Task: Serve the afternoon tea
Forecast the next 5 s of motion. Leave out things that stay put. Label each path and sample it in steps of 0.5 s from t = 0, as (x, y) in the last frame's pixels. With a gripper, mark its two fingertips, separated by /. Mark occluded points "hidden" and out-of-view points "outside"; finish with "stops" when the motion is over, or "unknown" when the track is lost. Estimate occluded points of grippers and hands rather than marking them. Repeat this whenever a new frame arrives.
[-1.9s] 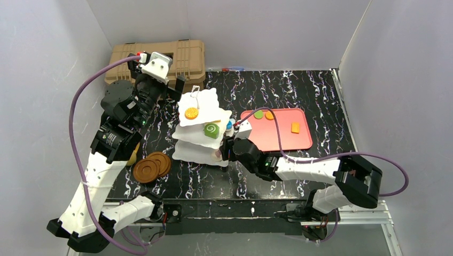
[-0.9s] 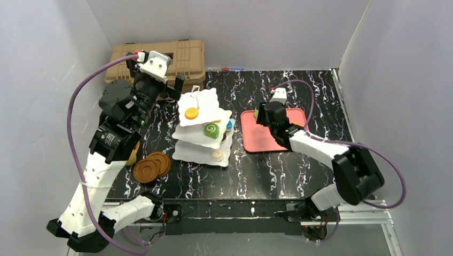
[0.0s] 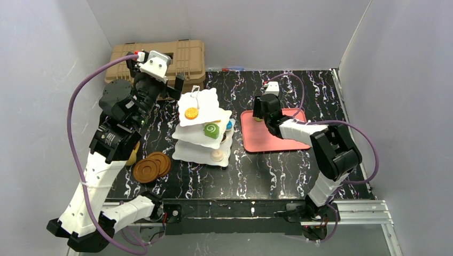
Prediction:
green round cookie: (258, 117) (259, 117) (239, 105) (219, 92) (210, 90) (210, 94) stops
robot's right gripper: (256, 107)/(266, 107) (258, 110)/(266, 110) (260, 98)/(266, 98) (223, 72)/(231, 70) (210, 86)/(217, 84) (206, 88)/(216, 84) (207, 87)/(219, 82) (220, 83)/(231, 80) (270, 102)/(280, 102) (270, 108)/(279, 108) (267, 107)/(280, 108)

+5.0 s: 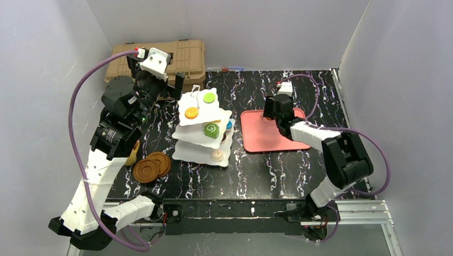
robot's left gripper: (154, 60)/(183, 72) (153, 58)/(182, 71) (153, 58)/(182, 71) (155, 61)/(185, 73) (166, 69)/(192, 83) (167, 70)/(194, 83) (167, 70)/(194, 83) (168, 71)/(194, 85) (168, 74)/(194, 88) (196, 86)/(214, 107) (257, 98)/(265, 123)
robot's right gripper: (267, 107)/(280, 108) (271, 109)/(277, 110) (275, 106)/(277, 106) (272, 106)/(280, 106) (270, 107)/(282, 107) (273, 107)/(288, 107) (277, 105)/(285, 105) (275, 105)/(282, 105) (276, 101)/(276, 101) (269, 82)/(269, 82) (270, 90)/(270, 90)

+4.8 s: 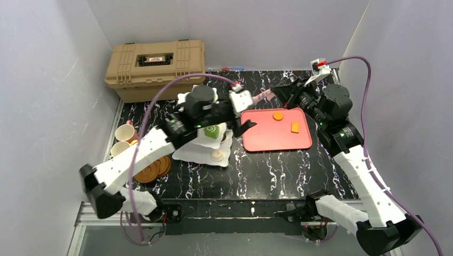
pink-tipped metal tongs: (270, 93) (272, 92) (273, 92) (267, 88) (261, 83) (262, 83) (263, 87) (264, 98) hidden hidden (280, 125)
robot's left gripper: (246, 97)/(257, 122) (258, 91)/(265, 108) (257, 100)/(259, 105) (246, 93)/(249, 96) (248, 93)/(250, 97) (252, 94)/(254, 98) (250, 93)/(254, 99) (239, 88)/(254, 110) (161, 50)/(189, 67) (126, 74)/(151, 76) (131, 78)/(155, 79)
robot's right gripper: (272, 87)/(272, 87) (268, 93)/(268, 93) (267, 92)/(267, 92) (260, 97)/(274, 95) (257, 88)/(270, 86) (248, 88)/(260, 87) (249, 89)/(258, 88) (256, 91)/(268, 90) (267, 100)/(280, 99) (273, 101)/(287, 101) (276, 102)/(285, 103)

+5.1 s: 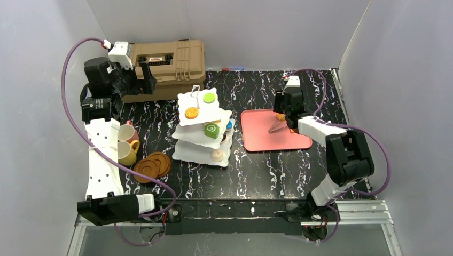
pink-tipped metal tongs: (280, 125) (280, 125) (279, 124) (278, 123) (273, 107) (262, 105) (250, 110) (247, 113) (247, 116) (247, 109) (251, 89)
robot's left gripper: (132, 79)/(156, 80) (145, 85)/(166, 89) (149, 86)/(169, 92) (150, 86)/(169, 92) (164, 84)/(180, 95) (210, 99)/(210, 130) (236, 92)/(231, 108) (231, 98)/(222, 117) (235, 109)/(232, 114) (236, 105)/(233, 110) (232, 83)/(234, 88)
robot's right gripper: (276, 103)/(284, 103) (276, 108)/(283, 109) (274, 117)/(281, 118) (277, 120)/(277, 120) (274, 111)/(274, 111) (248, 105)/(248, 105) (245, 118)/(245, 118) (241, 125)/(241, 125) (242, 129)/(242, 129) (239, 118)/(252, 107) (271, 85)/(288, 78)

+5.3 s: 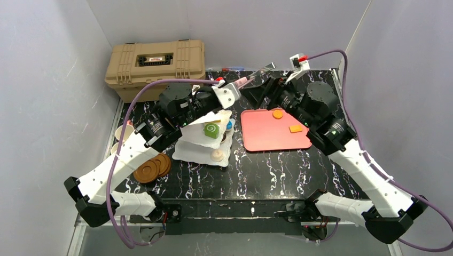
robot's left gripper: (235, 83)/(238, 88) (236, 84)/(239, 89) (231, 75)/(244, 99) (215, 72)/(234, 97) (130, 65)/(157, 71) (134, 94)/(157, 94) (134, 93)/(157, 93) stops
robot's right gripper: (240, 89)/(255, 85) (233, 80)/(243, 78) (234, 81)/(241, 80) (255, 83)/(265, 82) (279, 101)/(286, 101) (278, 100)/(287, 100) (275, 101)/(285, 101) (274, 101)/(285, 102) (275, 104)/(286, 105) (275, 104)/(284, 104) (269, 99)/(279, 99)

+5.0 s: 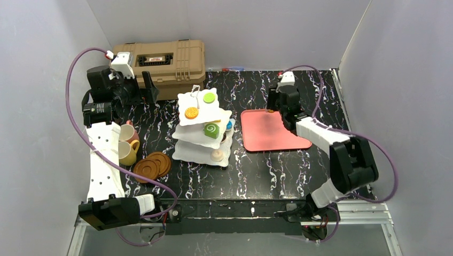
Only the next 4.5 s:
orange round cookie: (271, 109) (227, 94) (210, 100) (209, 106) stops
pink-tipped metal tongs: hidden (233, 93) (216, 98) (214, 103) (213, 104) (217, 103) (236, 99) (252, 96) hidden hidden
robot's right gripper: (268, 98)/(278, 98) (228, 79)/(239, 75) (206, 97)/(216, 90) (205, 98)/(215, 91) (204, 98)/(214, 92) (203, 99)/(214, 91) (204, 96)/(215, 89) (256, 89)/(270, 87) (286, 119)/(298, 119) (295, 125)/(307, 128)

